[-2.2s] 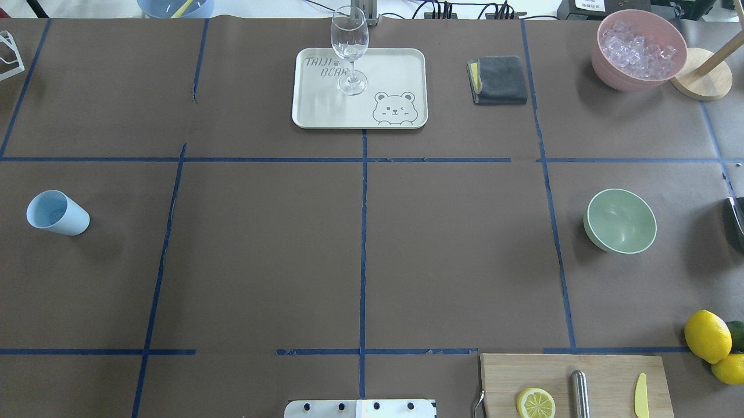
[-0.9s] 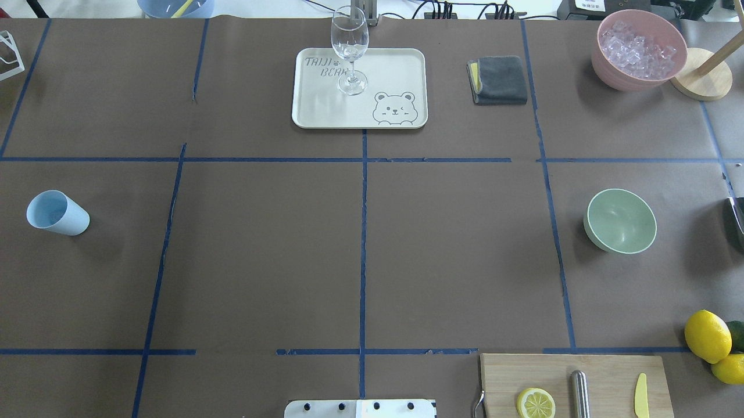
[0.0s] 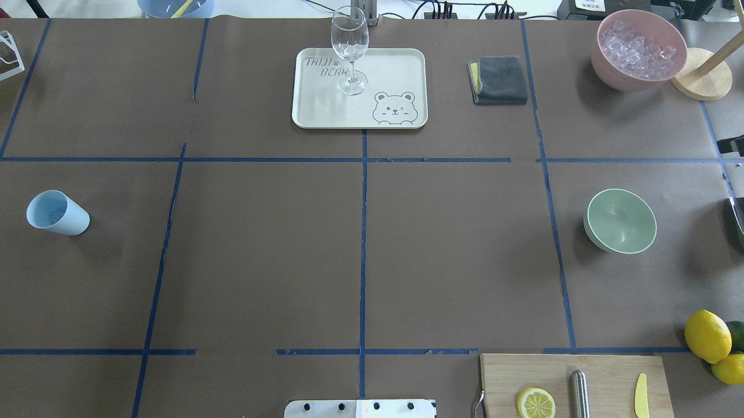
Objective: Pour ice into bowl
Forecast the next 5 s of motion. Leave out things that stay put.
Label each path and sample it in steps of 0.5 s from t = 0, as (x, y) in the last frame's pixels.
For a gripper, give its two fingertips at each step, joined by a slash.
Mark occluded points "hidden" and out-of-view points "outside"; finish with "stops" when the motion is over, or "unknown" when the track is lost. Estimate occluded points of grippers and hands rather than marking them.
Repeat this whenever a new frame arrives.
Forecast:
green bowl: (620, 222) (620, 222) (620, 222) (619, 225) (584, 212) (523, 182) (423, 173) (298, 196) (256, 222) stops
robot's right gripper: (719, 147)/outside (656, 197)/(688, 176) (639, 218)/(666, 199) (633, 217)/(640, 212) (617, 202)/(619, 201) (538, 169)/(539, 169) (425, 168)/(427, 168) (316, 197)/(318, 197) (288, 223)/(292, 223) (276, 207)/(301, 207) (352, 140)/(399, 136)

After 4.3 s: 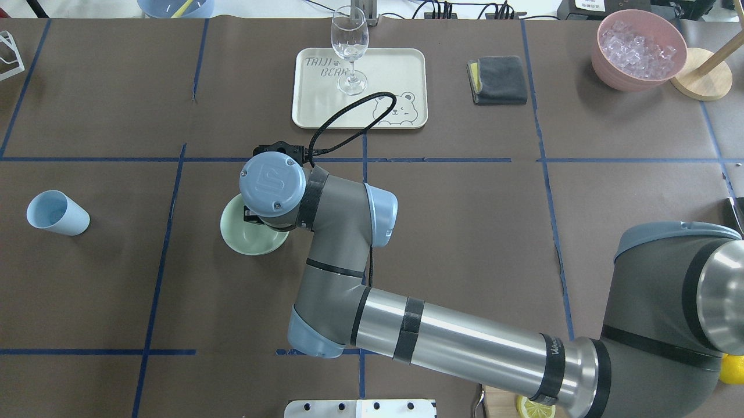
robot's left gripper: outside outside outside outside outside outside outside/(2, 154) (0, 181)/(47, 190) (14, 212)/(60, 216) (21, 224)/(66, 226) (38, 223)/(82, 225)
robot's right gripper: (282, 222)/(294, 222) (302, 163)/(347, 162) (482, 103)/(524, 91) (673, 79)/(710, 59) outside outside outside outside outside stops

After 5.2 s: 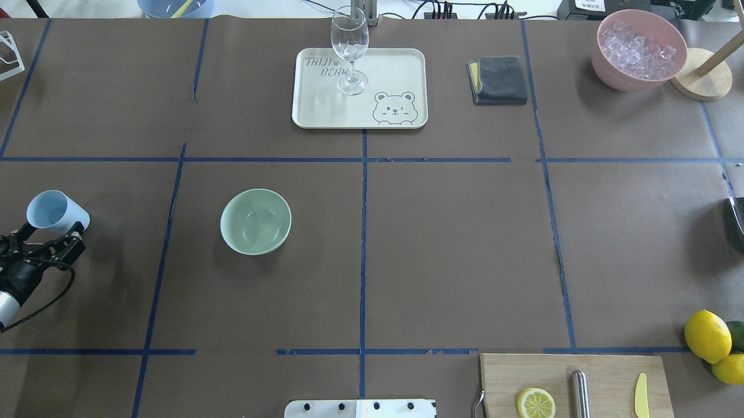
light blue cup: (57, 212) (57, 211) (58, 210) (58, 209) (62, 206) (74, 202) (104, 190) (137, 187) (163, 187) (180, 181) (197, 184)
clear ice cubes: hidden hidden hidden hidden hidden hidden (103, 196) (136, 192) (161, 191) (176, 183) (195, 185)
robot's left gripper: (41, 223)/(85, 225) (42, 218)/(86, 219) (47, 207)/(90, 207) (49, 207)/(92, 206) (59, 204)/(90, 203) (80, 200)/(109, 201) (105, 182)/(136, 194) (147, 174)/(177, 190) (159, 173)/(187, 193) (174, 158)/(197, 182) (191, 157)/(207, 181)

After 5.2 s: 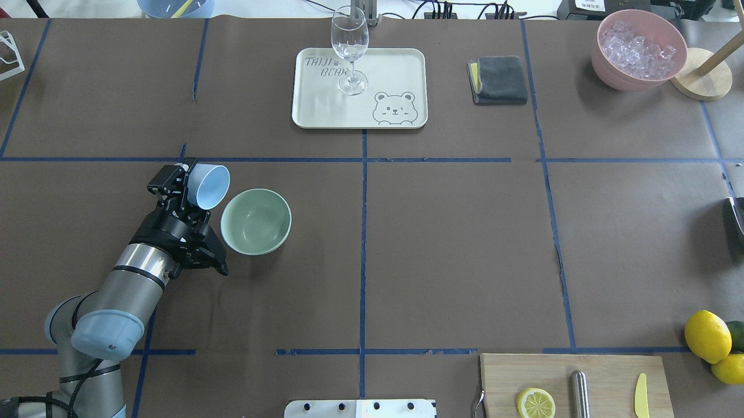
light blue cup: (202, 186) (204, 192) (211, 194) (210, 192) (207, 188) (204, 184) (213, 192) (225, 198) (177, 198) (114, 198) (59, 195)
clear ice cubes: (202, 187) hidden (258, 221) (259, 226) stops
robot's left gripper: (195, 161)/(208, 184) (206, 170)/(210, 191) (218, 172)/(214, 190) (219, 170)/(210, 186) (216, 168)/(206, 182) (201, 158)/(207, 177) (207, 168)/(236, 191) (226, 184)/(258, 199) (216, 198)/(241, 204) (142, 201)/(167, 207) (49, 187)/(78, 189)

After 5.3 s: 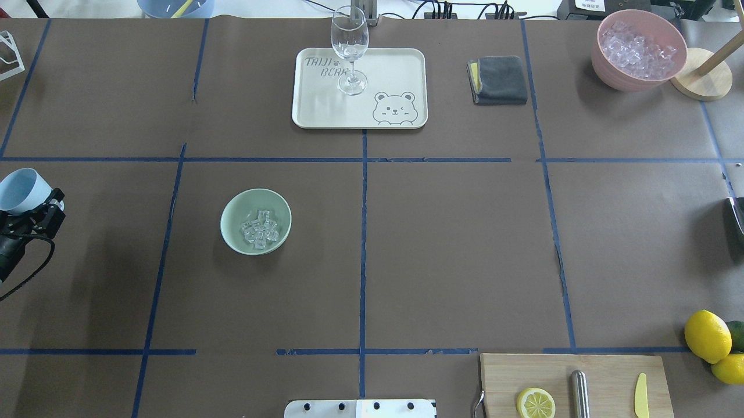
light blue cup: (29, 193) (46, 197) (54, 198) (55, 200) (59, 205) stops
robot's left gripper: (32, 191)/(63, 192) (49, 195)/(79, 196) (55, 196)/(85, 197) (56, 197)/(86, 198) (46, 198)/(88, 200) (40, 193)/(83, 199) (12, 161)/(60, 173) outside outside outside outside
robot's right gripper: outside outside outside outside outside outside outside outside outside outside (723, 115)/outside

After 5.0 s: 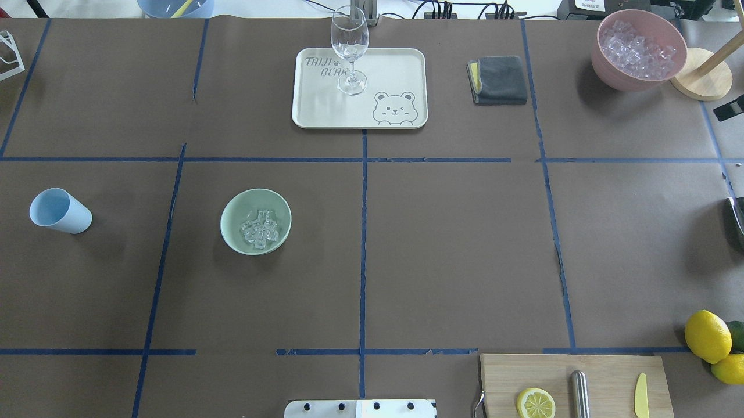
green bowl: (256, 222) (256, 222) (256, 222) (256, 222) (256, 222) (258, 214) (265, 192) (272, 171) (365, 144) (505, 143) (586, 163)
clear ice cubes: (260, 229) (260, 229) (260, 229) (260, 229) (260, 229) (263, 221) (269, 202) (275, 183) (363, 156) (497, 154) (574, 172)
robot's right gripper: (714, 115)/(743, 99) (555, 115)/(590, 101) (403, 155)/(450, 146) (292, 194)/(343, 190) (262, 210)/(307, 206) (274, 223)/(305, 222) (286, 219)/(288, 219) (298, 177)/(300, 177) (399, 132)/(401, 132) (545, 130)/(546, 130) (628, 171)/(629, 170)

